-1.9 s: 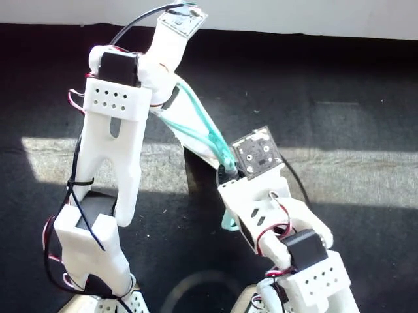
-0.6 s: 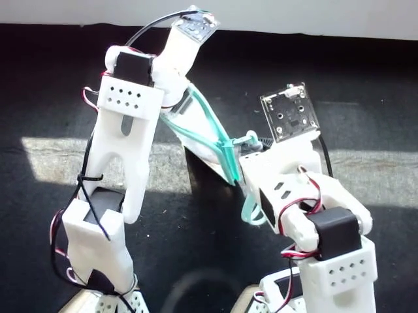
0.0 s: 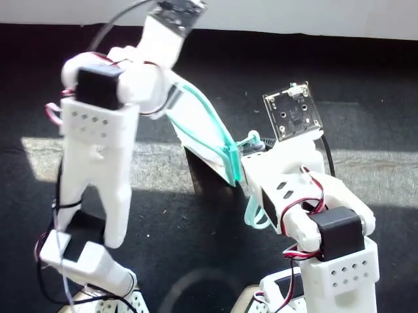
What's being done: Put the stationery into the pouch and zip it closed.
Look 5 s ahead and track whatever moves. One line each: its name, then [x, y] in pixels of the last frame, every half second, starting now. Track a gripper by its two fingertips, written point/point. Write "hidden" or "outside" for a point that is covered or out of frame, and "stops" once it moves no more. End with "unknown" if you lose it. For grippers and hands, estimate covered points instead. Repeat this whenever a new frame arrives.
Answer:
mesh pouch with teal zipper: [201, 127] [206, 121] [205, 112] [212, 111] [201, 129] [186, 127] [184, 124] [182, 120] [181, 116] stops
left gripper: [140, 117]/[165, 104] [96, 113]/[133, 110] [146, 114]/[177, 122] [140, 104]/[176, 103] [132, 110]/[166, 104] [135, 99]/[168, 94] [117, 111]/[152, 103] [127, 114]/[161, 109] [143, 110]/[177, 108] [149, 110]/[185, 108] [133, 117]/[168, 112]
right gripper: [250, 147]/[257, 143] [244, 120]/[252, 116] [232, 80]/[240, 75] [216, 67]/[223, 63] [218, 96]/[225, 92] [199, 97]/[206, 93] [198, 93]/[204, 89] [195, 85]/[201, 80] [191, 74]/[197, 70] stops

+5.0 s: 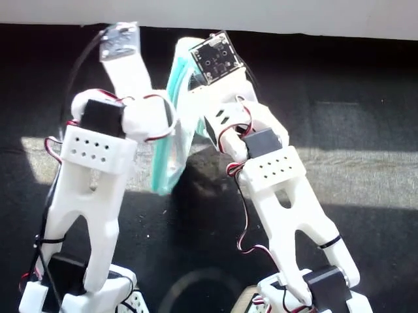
mesh pouch with teal zipper: [178, 116] [177, 112] [179, 115] [181, 117] [180, 116] [179, 115] [181, 112] [177, 111] [168, 116] [164, 123] [163, 123]
left gripper: [133, 117]/[168, 112] [119, 116]/[153, 107] [133, 108]/[170, 99] [143, 101]/[181, 94] [147, 99]/[183, 95] [150, 98]/[184, 98] [153, 94]/[187, 95] [142, 101]/[177, 102] [126, 117]/[161, 119] [119, 125]/[156, 127] [115, 121]/[155, 123]
right gripper: [192, 74]/[199, 70] [191, 76]/[197, 72] [188, 77]/[195, 73] [191, 78]/[197, 74] [195, 79]/[201, 75] [198, 79]/[205, 75] [199, 81]/[206, 77] [195, 86]/[202, 82] [186, 104]/[194, 98] [178, 122]/[185, 116] [177, 123]/[185, 116]

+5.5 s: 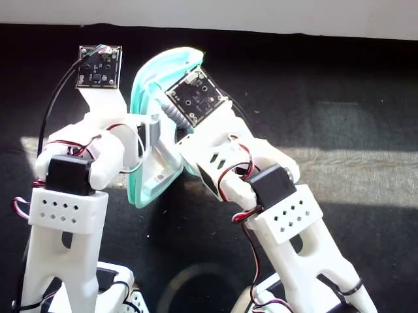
mesh pouch with teal zipper: [162, 124] [153, 129] [144, 134] [148, 132] [153, 131] [153, 130] [152, 130] [150, 130] stops
left gripper: [111, 116]/[154, 119] [118, 118]/[149, 121] [125, 121]/[144, 123] [135, 120]/[148, 122] [146, 120]/[153, 122] [148, 120]/[154, 122] [146, 120]/[153, 122] [144, 119]/[150, 121] stops
right gripper: [177, 123]/[185, 117] [177, 125]/[185, 118] [177, 126]/[185, 119] [176, 125]/[184, 119] [175, 125]/[182, 118] [170, 126]/[183, 115] [165, 125]/[178, 113] [162, 120]/[172, 110] [157, 115]/[167, 107] stops

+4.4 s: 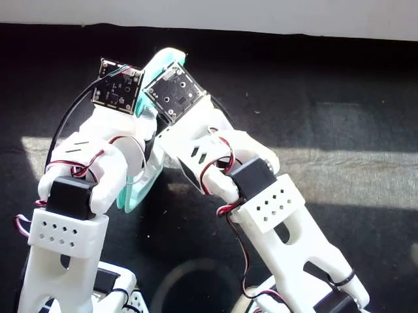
mesh pouch with teal zipper: [149, 130] [149, 131] [147, 129] [147, 125] [147, 127] [149, 129] [152, 129] [153, 130] [151, 129] [153, 130] [158, 133]
left gripper: [143, 117]/[150, 119] [143, 117]/[150, 120] [144, 116]/[150, 119] [148, 116]/[153, 119] [153, 116]/[158, 119] [156, 117]/[162, 120] [158, 119]/[164, 123] [160, 120]/[166, 124] [159, 119]/[164, 123] [161, 120]/[167, 124] [167, 123]/[172, 127]
right gripper: [155, 113]/[164, 106] [156, 113]/[165, 105] [158, 113]/[167, 105] [161, 113]/[171, 106] [163, 117]/[177, 110] [166, 120]/[183, 112] [169, 122]/[188, 112] [171, 127]/[195, 104] [170, 127]/[192, 105] [188, 116]/[198, 108] [197, 120]/[214, 112]

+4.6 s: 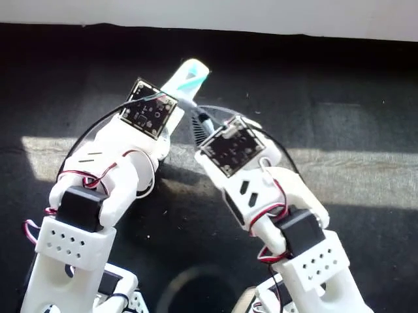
mesh pouch with teal zipper: [154, 130] [159, 133] [164, 136] [166, 138] [165, 136] [163, 135] [160, 133] [161, 135] [163, 136] [165, 137] [161, 134]
left gripper: [161, 121]/[167, 125] [168, 123]/[174, 128] [175, 126]/[180, 131] [178, 128]/[184, 132] [177, 127]/[182, 131] [174, 126]/[179, 130] [169, 123]/[174, 128] [172, 125]/[177, 130] [174, 127]/[180, 131] [177, 128]/[182, 133] [173, 126]/[178, 131]
right gripper: [193, 113]/[200, 108] [198, 122]/[217, 113] [203, 131]/[234, 117] [202, 135]/[240, 119] [192, 134]/[228, 117] [184, 131]/[217, 115] [180, 129]/[206, 111] [181, 125]/[212, 101] [187, 118]/[211, 97] [192, 110]/[210, 94] [198, 104]/[211, 92]

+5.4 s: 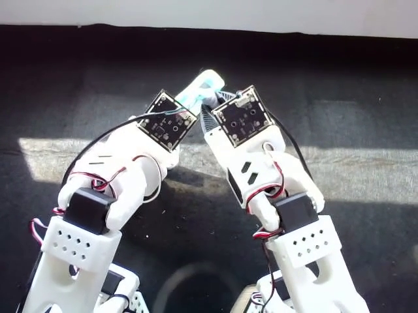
mesh pouch with teal zipper: [161, 135] [150, 146] [145, 146] [145, 145] [145, 145] [144, 143] [146, 143] [139, 149] [136, 162] [140, 175] [137, 179]
left gripper: [173, 127]/[178, 131] [149, 142]/[154, 146] [141, 146]/[146, 150] [142, 145]/[147, 149] [143, 145]/[148, 149] [142, 144]/[147, 148] [144, 145]/[149, 149] [140, 145]/[145, 149] [146, 148]/[152, 152] [162, 148]/[167, 153] [151, 148]/[156, 153]
right gripper: [203, 104]/[214, 95] [193, 104]/[199, 98] [187, 104]/[193, 98] [187, 99]/[194, 93] [194, 87]/[201, 82] [194, 73]/[201, 69] [202, 68]/[209, 64] [216, 70]/[223, 65] [215, 96]/[221, 92] [219, 118]/[225, 113] [253, 150]/[267, 144]

